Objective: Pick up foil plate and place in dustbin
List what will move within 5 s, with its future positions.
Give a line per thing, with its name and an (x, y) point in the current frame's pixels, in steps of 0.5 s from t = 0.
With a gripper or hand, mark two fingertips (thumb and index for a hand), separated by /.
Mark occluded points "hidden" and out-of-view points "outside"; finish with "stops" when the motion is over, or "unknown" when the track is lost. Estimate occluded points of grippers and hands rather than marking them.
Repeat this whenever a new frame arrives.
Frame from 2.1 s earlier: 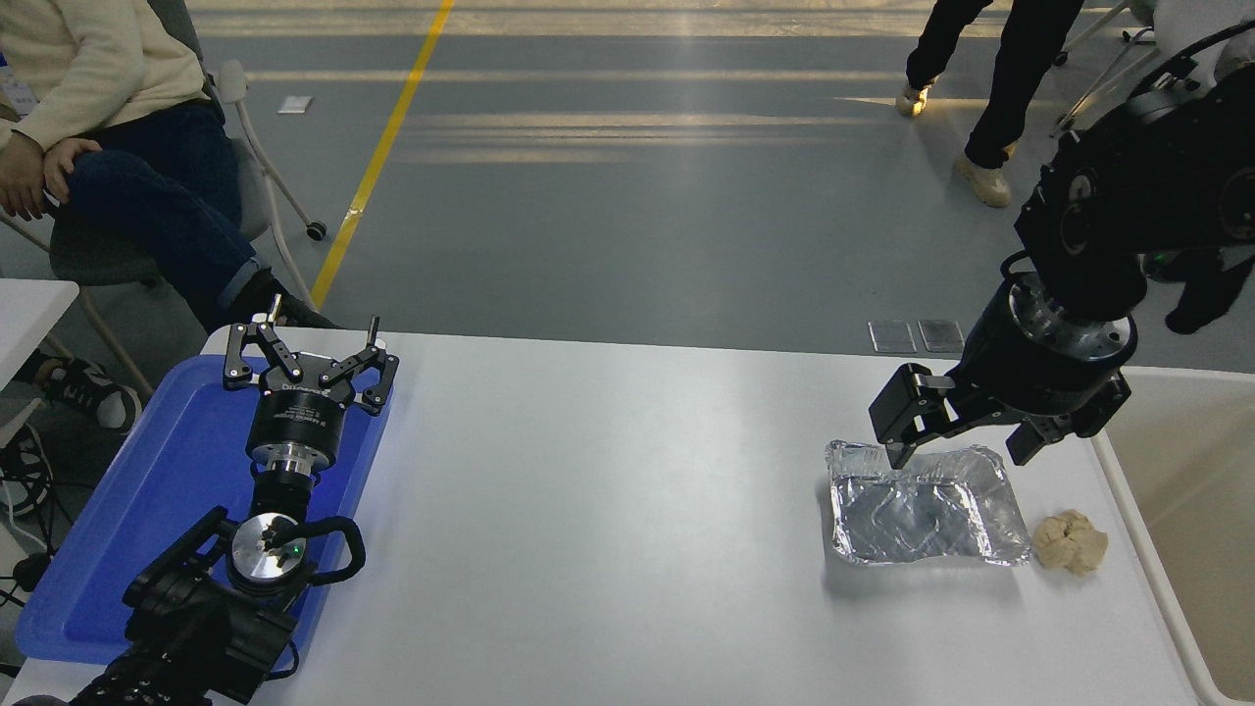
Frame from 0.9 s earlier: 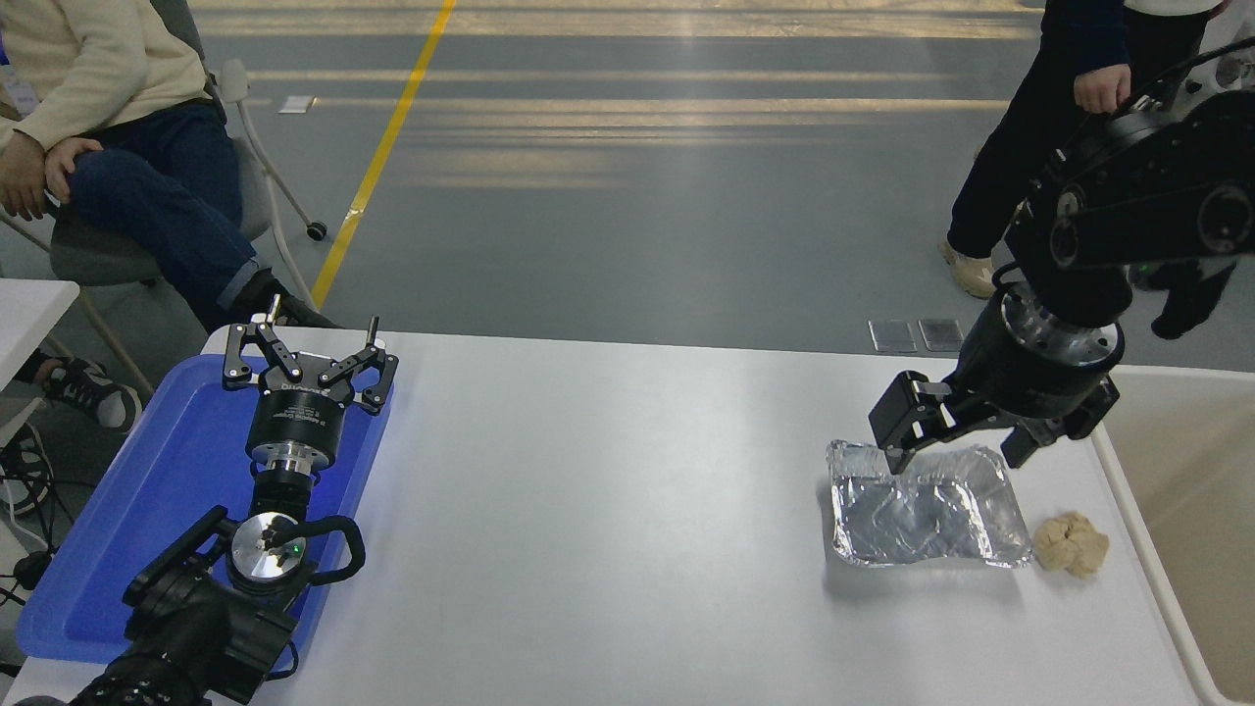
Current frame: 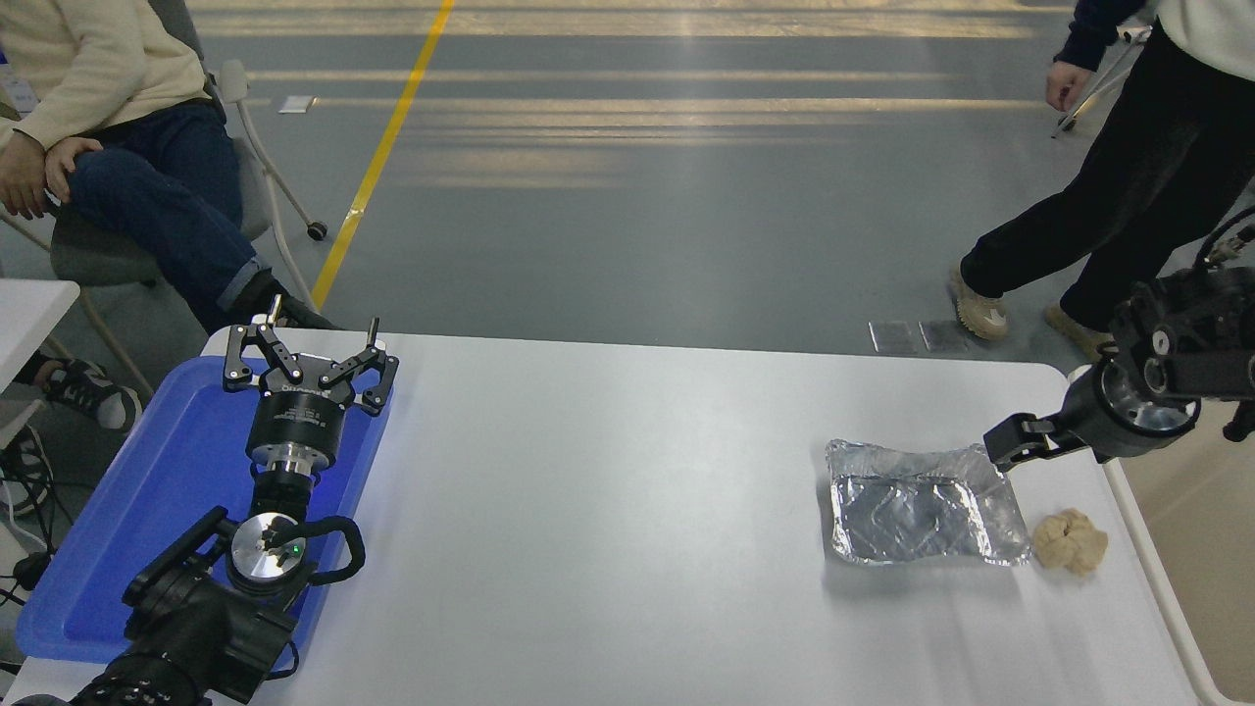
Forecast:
aluminium foil tray: (926, 506) (926, 506) (926, 506) (926, 506) (926, 506) (900, 504) (883, 498) (907, 435) (961, 389) (1017, 360) (1115, 354)
walking person's left hand: (1077, 100)/(1065, 110) (1061, 180)/(1045, 191) outside outside outside outside outside outside outside outside outside
walking person's right hand: outside outside (1157, 163)/(1171, 171) (1123, 100)/(1137, 109) outside outside (1057, 4)/(1067, 10) outside outside outside outside
robot's right gripper: (1008, 459)/(1101, 454) (991, 462)/(1076, 456) (982, 481)/(1062, 478) (969, 499)/(1042, 497) (975, 509)/(1014, 508) (982, 514)/(982, 514) (966, 500)/(966, 500) (993, 429)/(993, 429) (1070, 359)/(1070, 359) (1118, 324)/(1118, 324) (1221, 331)/(1221, 331)

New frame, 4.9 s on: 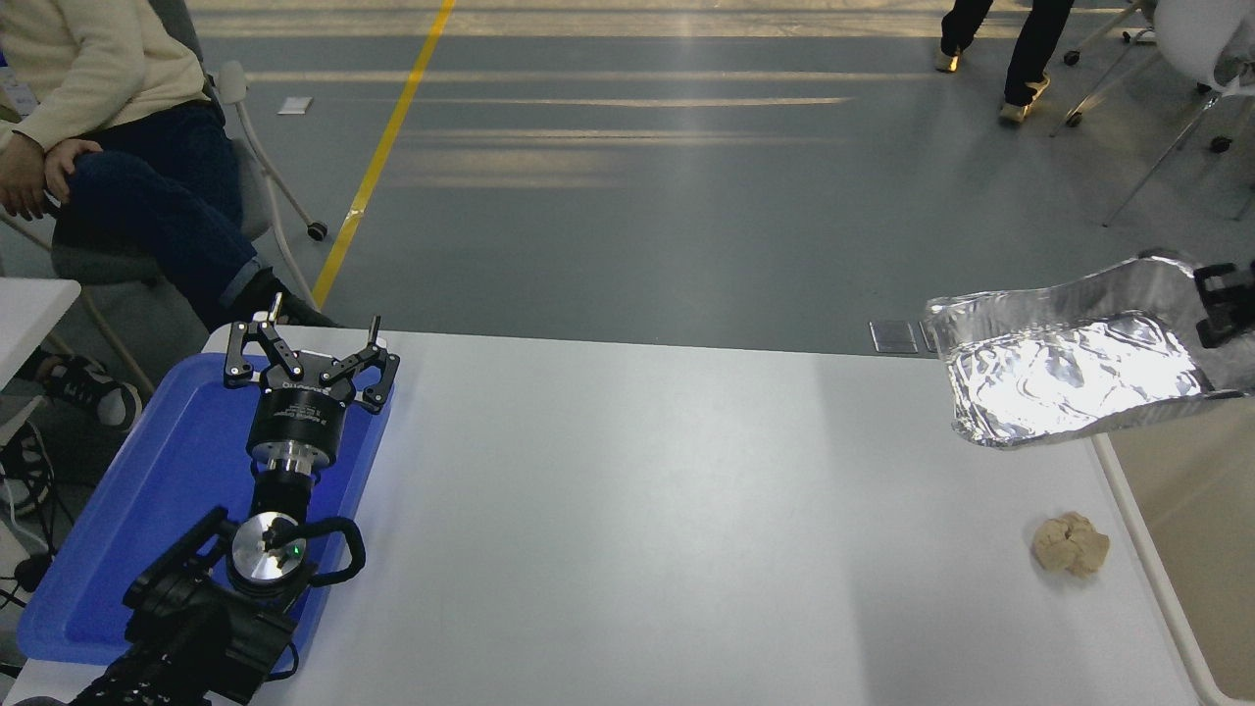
aluminium foil tray: (1092, 353) (1238, 363) (1253, 431) (1253, 477) (1249, 490) (1241, 500) hidden hidden hidden hidden hidden
robot's right gripper: (1186, 331)/(1186, 331) outside outside outside outside outside outside (1230, 363)/outside (1112, 357)/(1202, 370) (976, 381)/(1058, 383) (900, 418)/(982, 412)

